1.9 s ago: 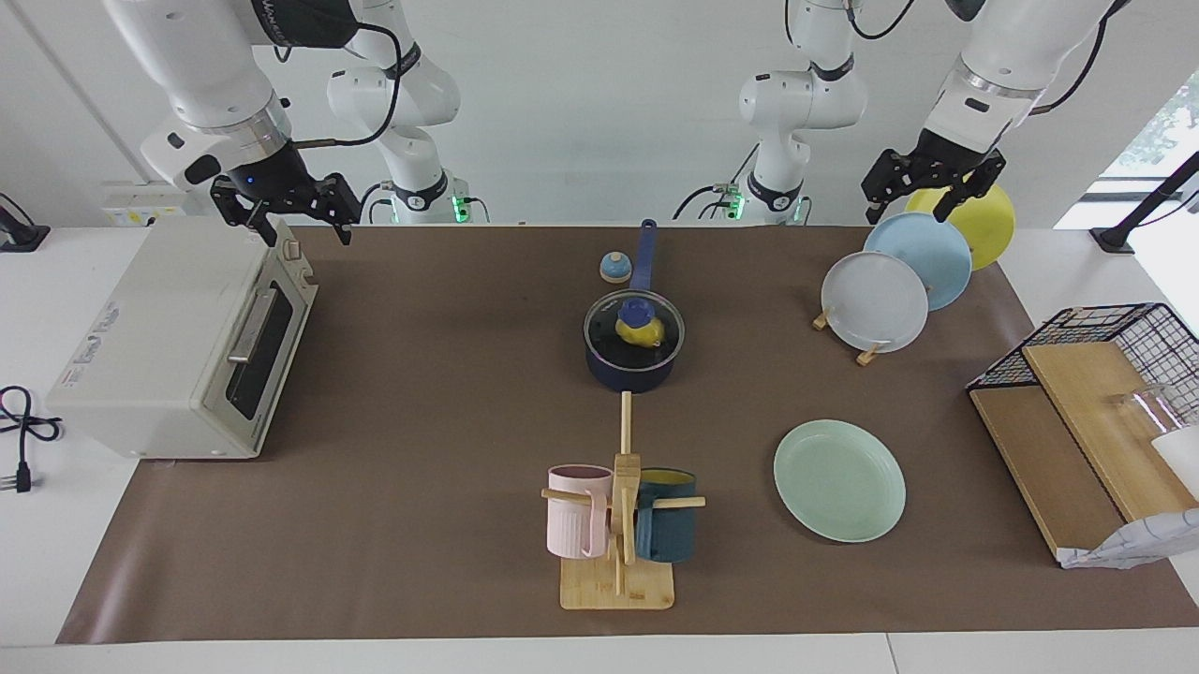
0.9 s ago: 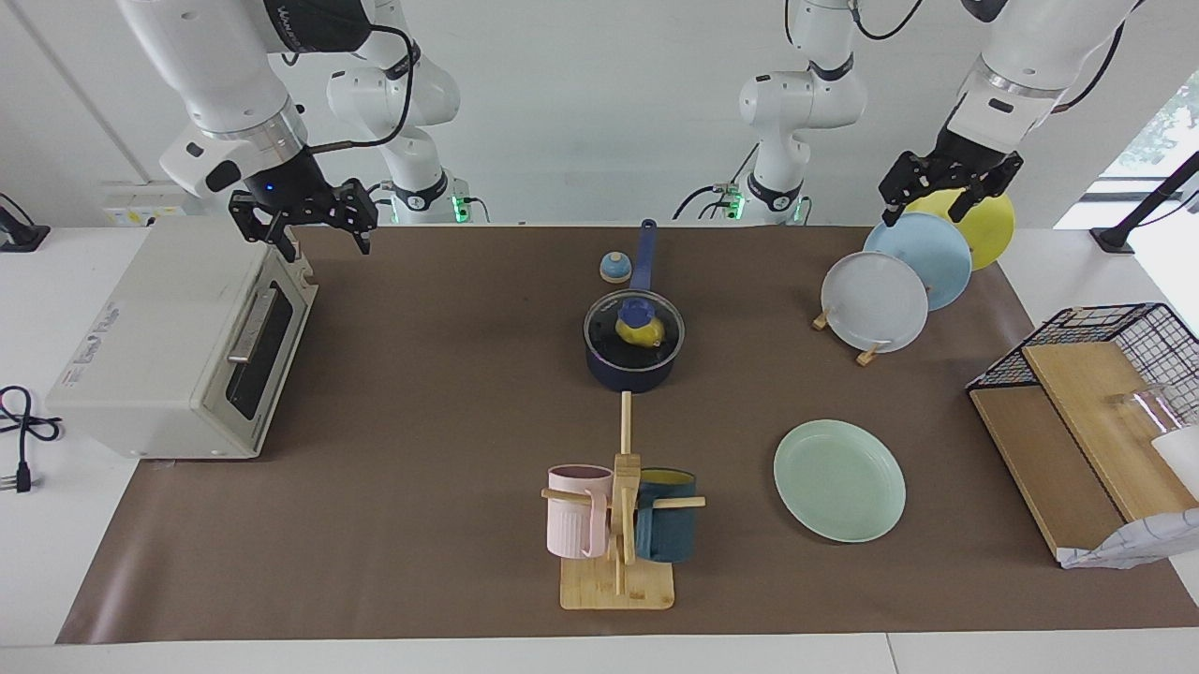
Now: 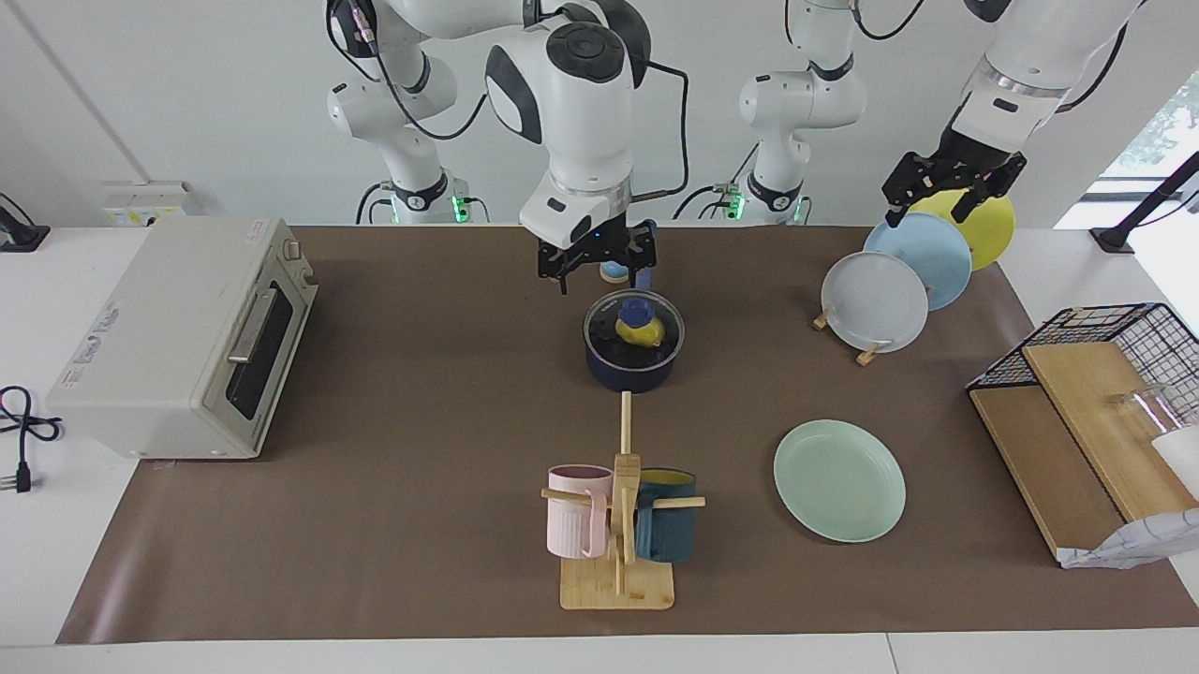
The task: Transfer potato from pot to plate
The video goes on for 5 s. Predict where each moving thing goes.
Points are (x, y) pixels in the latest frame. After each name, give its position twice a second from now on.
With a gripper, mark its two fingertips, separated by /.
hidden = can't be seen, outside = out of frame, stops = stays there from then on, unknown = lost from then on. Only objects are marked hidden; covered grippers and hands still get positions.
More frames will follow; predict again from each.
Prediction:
glass lid with blue knob: (633, 330) (633, 330) (633, 330) (633, 330) (633, 330) (633, 330) (630, 328) (589, 339) (500, 370) (401, 403) (371, 418)
robot's left gripper: (895, 223)/(955, 218) (898, 223)/(958, 218) (898, 222)/(958, 217) (912, 213)/(972, 207) (914, 214)/(974, 208) (912, 219)/(972, 213) (889, 222)/(947, 213) (809, 257)/(865, 248) (672, 287)/(724, 275) (632, 339)/(676, 322) (625, 354)/(665, 333)
robot's right gripper: (562, 290)/(625, 285) (617, 309)/(673, 302) (612, 323)/(663, 314) (609, 321)/(660, 312) (617, 319)/(660, 311) (618, 321)/(652, 315) (614, 318)/(650, 312) (568, 328)/(607, 320) (476, 359)/(517, 349) (376, 397)/(417, 383) (347, 414)/(386, 400)

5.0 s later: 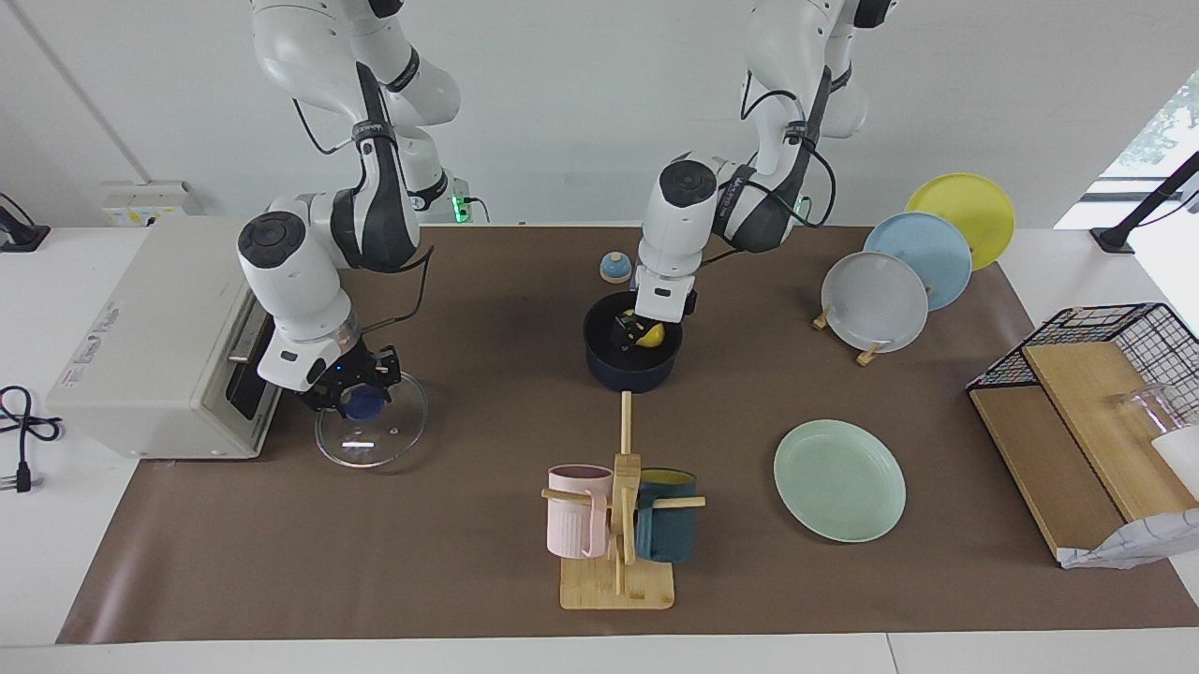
robot's left gripper: (625, 355)/(664, 333) (617, 355)/(656, 333) (611, 350)/(650, 327) (607, 349)/(644, 325) (605, 351)/(645, 331) (603, 349)/(646, 334) (607, 349)/(644, 337) (623, 349)/(639, 344) (614, 348)/(651, 336) (608, 343)/(651, 328) (602, 338)/(642, 323)
robot's right gripper: (345, 414)/(384, 400) (337, 421)/(375, 408) (336, 423)/(379, 408) (334, 420)/(389, 400) (327, 369)/(389, 353) (315, 290)/(382, 279) (312, 260)/(378, 252) (308, 263)/(374, 256) (311, 264)/(378, 256) (301, 263)/(367, 257) (302, 264)/(368, 257)

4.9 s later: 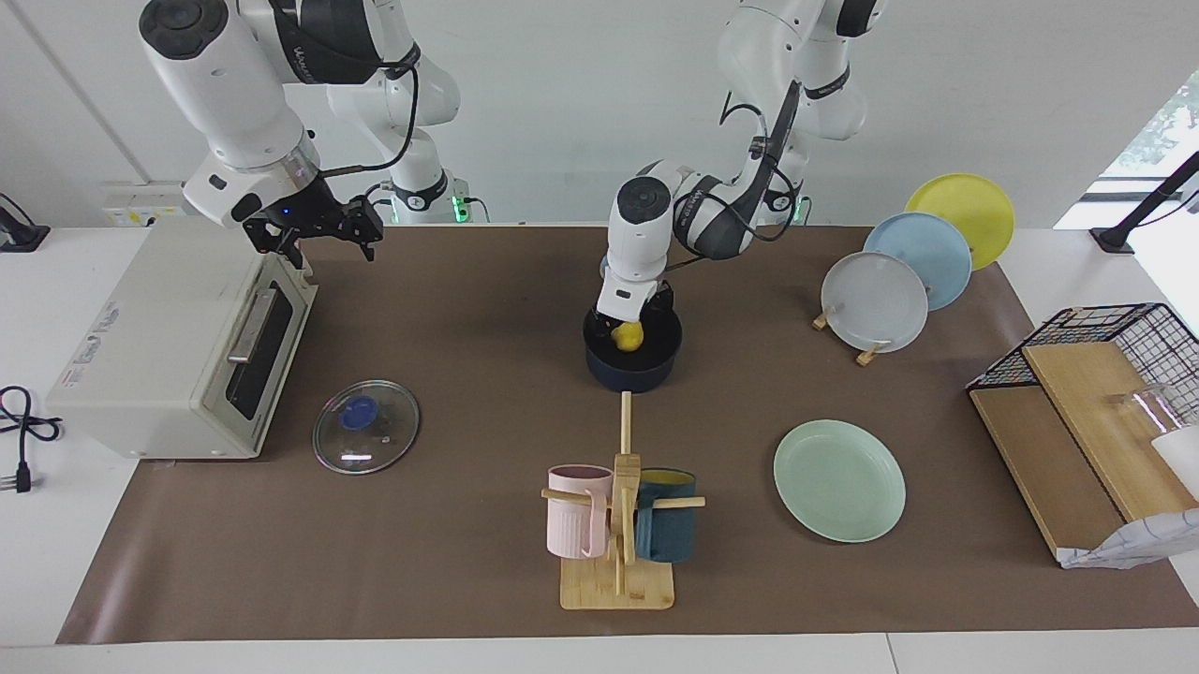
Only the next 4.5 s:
yellow potato: (628, 333) (631, 335) (660, 332) (773, 377) (831, 457) (825, 461) (816, 457) stops
robot's left gripper: (603, 339)/(645, 323) (608, 339)/(638, 327) (632, 335)/(662, 321) (764, 382)/(794, 368) (819, 466)/(851, 455) (807, 470)/(840, 460) (816, 448)/(865, 436) (863, 387)/(918, 374) (894, 296)/(954, 289) (864, 269)/(922, 262)

